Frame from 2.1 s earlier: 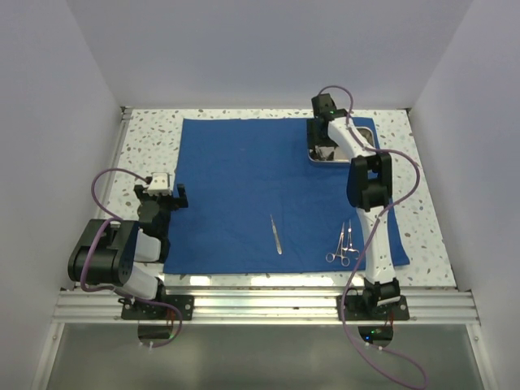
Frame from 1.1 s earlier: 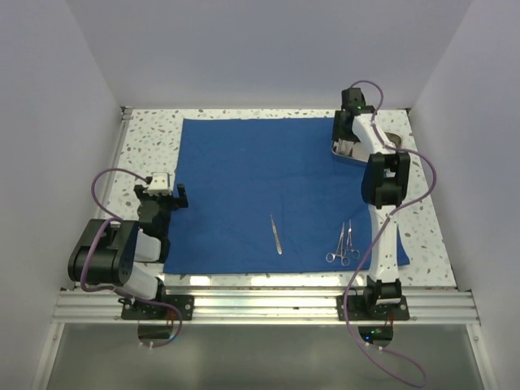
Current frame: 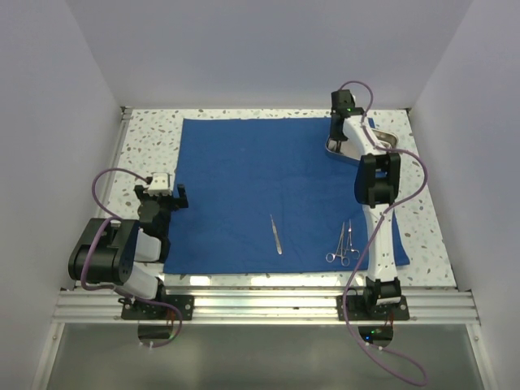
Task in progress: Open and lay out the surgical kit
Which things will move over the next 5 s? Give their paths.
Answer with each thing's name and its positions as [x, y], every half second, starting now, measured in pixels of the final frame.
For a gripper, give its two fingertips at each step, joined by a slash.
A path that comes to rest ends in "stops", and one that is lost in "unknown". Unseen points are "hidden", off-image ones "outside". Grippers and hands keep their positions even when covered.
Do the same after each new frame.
steel scissors: [341, 141] [343, 142] [346, 142] [350, 143] [355, 144] [357, 144] [352, 144] [354, 137] [369, 131] [358, 188] [346, 233]
robot's right gripper: [340, 141]/[340, 141] [345, 142]/[346, 142] [345, 141]/[362, 142] [347, 135]/[362, 139] [362, 138]/[363, 138] [361, 137]/[361, 137] [358, 134]/[358, 134] [366, 116]/[366, 116] [380, 104]/[380, 104] [372, 162]/[372, 162] [354, 209]/[354, 209]

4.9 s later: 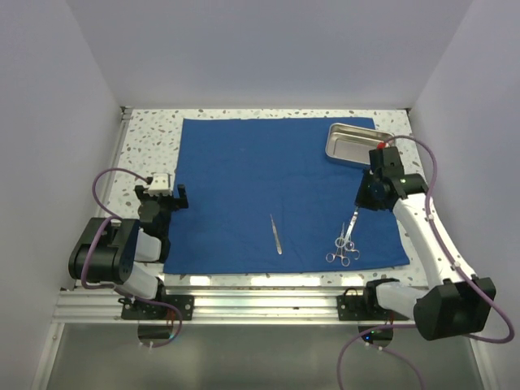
steel scissors: [349, 231] [336, 238] [333, 242] stops
robot's right gripper: [359, 204]/[359, 204] [342, 213]/[342, 213] [328, 212]/[352, 217] [325, 126]/[352, 131] [356, 137]/[378, 144] [365, 143]/[383, 151] [364, 137]/[380, 145] [365, 137]/[376, 143] [369, 142]/[375, 145] [375, 150]/[375, 150] [376, 147]/[376, 147]

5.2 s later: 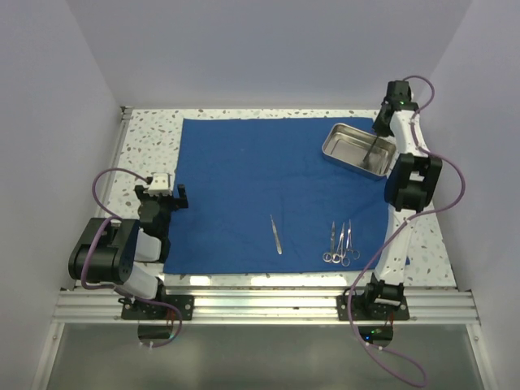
steel tweezers: [370, 149] [349, 147] [308, 188] [297, 217] [283, 240] [277, 238] [272, 236] stops
robot's right gripper: [379, 135]/[379, 135] [360, 118]/[360, 118] [308, 173]/[308, 173] [288, 211]/[288, 211] [286, 223]/[286, 223] [270, 213]/[286, 216] [284, 161]/[309, 166] [349, 133]/[370, 143] [367, 140]/[383, 150] [369, 146]/[381, 152] [375, 150]/[385, 155]

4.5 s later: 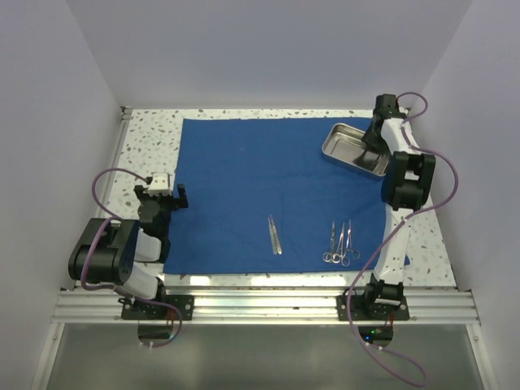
steel tray: [359, 150] [359, 150] [359, 150] [359, 150] [359, 150] [359, 150] [358, 149] [357, 148] [356, 147] [354, 147] [348, 146]
slim scalpel handle: [380, 160] [379, 160] [373, 159] [368, 158] [366, 158] [366, 158] [364, 156] [357, 150] [345, 145] [333, 141] [325, 141]
robot's right gripper: [369, 146]/[381, 152] [375, 150]/[385, 155] [379, 151]/[379, 151] [375, 147]/[375, 147] [356, 126]/[363, 130] [360, 142]/[371, 147] [361, 155]/[370, 160] [358, 145]/[360, 146] [347, 135]/[351, 138] [334, 133]/[343, 140] [315, 145]/[324, 151]

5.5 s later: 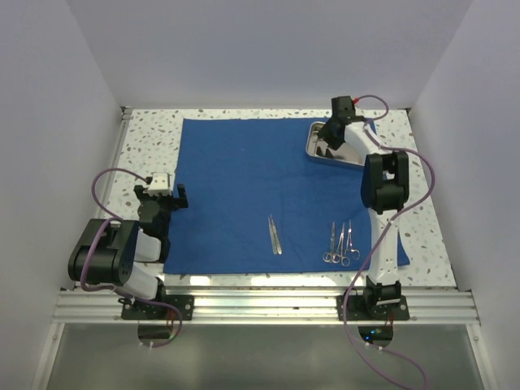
steel tray: [341, 145] [341, 145] [341, 145] [341, 145] [341, 145] [340, 144] [339, 144] [337, 143] [337, 142] [330, 135] [328, 133]
slim scalpel handle: [318, 141] [318, 141] [318, 141] [318, 141] [318, 141] [317, 141] [315, 141] [315, 139] [325, 137] [317, 126] [315, 125]
robot's right gripper: [321, 139]/[328, 145] [318, 134]/[325, 140] [324, 147]/[332, 152] [316, 142]/[324, 148] [317, 141]/[324, 146] [322, 145]/[325, 148] [311, 147]/[323, 155] [311, 136]/[321, 145] [331, 136]/[339, 145] [317, 117]/[324, 128] [314, 115]/[318, 124]

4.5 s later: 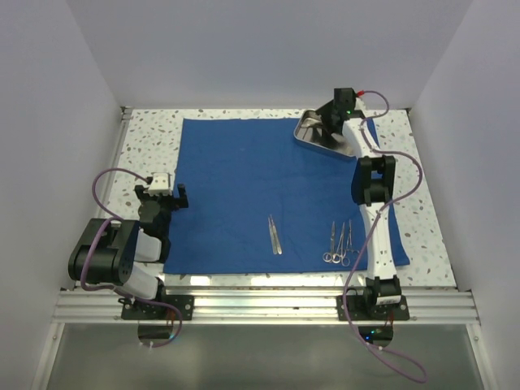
slim scalpel handle: [316, 125] [315, 125] [316, 124] [318, 126] [326, 132] [334, 133] [310, 169] [287, 212] [285, 244] [283, 243] [282, 240]
robot's right gripper: [316, 116]/[323, 127] [314, 115]/[318, 124] [319, 124]/[319, 125] [319, 123]/[320, 124] [333, 133]/[334, 133] [344, 123]/[344, 123] [306, 166]/[306, 166] [279, 208]/[279, 208] [286, 240]/[286, 240] [276, 219]/[276, 219] [283, 156]/[305, 159]

